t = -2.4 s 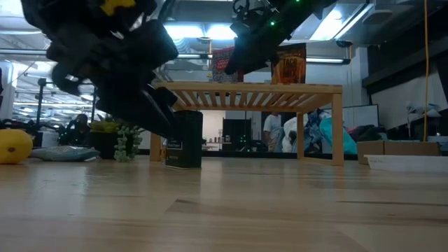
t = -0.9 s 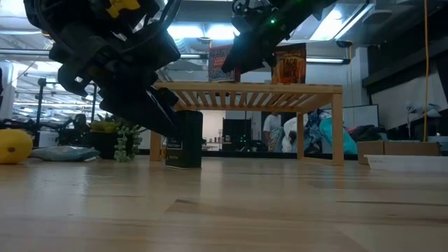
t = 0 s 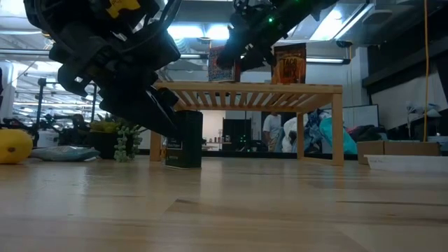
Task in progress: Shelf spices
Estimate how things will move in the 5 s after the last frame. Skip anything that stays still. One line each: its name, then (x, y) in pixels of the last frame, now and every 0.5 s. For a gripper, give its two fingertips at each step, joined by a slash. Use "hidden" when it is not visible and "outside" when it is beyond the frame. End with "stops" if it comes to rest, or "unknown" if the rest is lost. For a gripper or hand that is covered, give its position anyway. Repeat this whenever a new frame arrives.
robot's left gripper: (184, 137)/(173, 134) (184, 137)/(174, 134) (184, 136)/(174, 134) (184, 136)/(174, 134) (186, 134)/(178, 129) (174, 147)/(167, 141) (130, 177)/(126, 175) (152, 163)/(149, 168) (165, 151)/(163, 159) (166, 154)/(161, 159) (158, 154)/(151, 159)
robot's right gripper: (218, 60)/(234, 69) (217, 34)/(231, 48) outside/(243, 15) outside outside outside outside outside stops

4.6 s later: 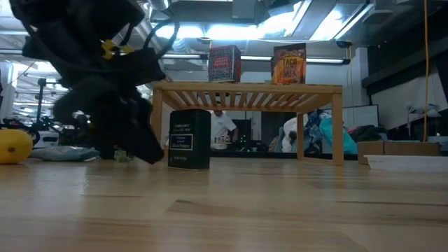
green black pepper tin: (190, 139) (190, 139) (197, 139) (199, 139) (199, 139) (199, 139) (203, 119) (207, 98) (202, 59) (187, 20) (181, 37)
robot's left gripper: (162, 155)/(157, 159) (163, 151)/(159, 156) (179, 145)/(176, 148) (172, 145)/(165, 148) (170, 150)/(163, 153) (185, 158)/(180, 163) (201, 141)/(196, 144) (197, 140)/(194, 141) (210, 49)/(208, 45) (181, 18)/(179, 15) (180, 44)/(178, 41)

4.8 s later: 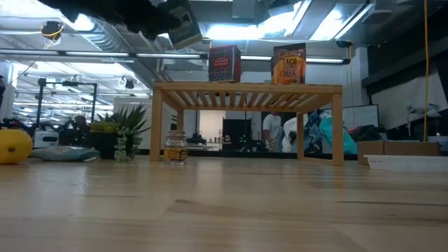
green black pepper tin: (181, 24) (180, 57) (184, 65) (188, 73) (189, 74) stops
robot's left gripper: (181, 27)/(179, 24) (180, 59)/(178, 56) (187, 65)/(187, 63) (186, 80)/(187, 79) (187, 81)/(189, 79) (189, 70)/(193, 67) (170, 43)/(173, 38) (125, 49)/(124, 38) (117, 67)/(107, 52) (124, 96)/(116, 86) (146, 124)/(140, 121)

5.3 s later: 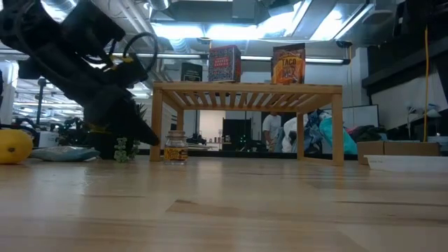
small glass spice jar: (176, 148) (178, 148) (181, 148) (183, 148) (183, 148) (186, 148) (189, 148) (191, 129) (185, 76) (179, 48) (177, 56)
robot's left gripper: (157, 139)/(156, 141) (167, 145)/(170, 148) (176, 136)/(180, 137) (180, 130)/(185, 130) (181, 131)/(185, 131) (183, 134)/(188, 134) (193, 148)/(198, 151) (195, 143)/(199, 145) (190, 80)/(192, 75) (178, 41)/(181, 36) (180, 56)/(183, 51)

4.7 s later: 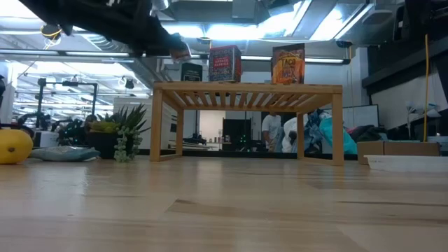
small glass spice jar: (178, 48) (176, 62) (178, 67) (178, 70) stops
robot's left gripper: (180, 49)/(183, 45) (177, 64)/(180, 59) (180, 74)/(182, 70) (183, 64)/(187, 56) (169, 21)/(171, 9) (110, 34)/(107, 21) (98, 26)/(78, 6) (117, 59)/(99, 42) (115, 45)/(94, 29) (123, 51)/(111, 41) (124, 77)/(114, 69)

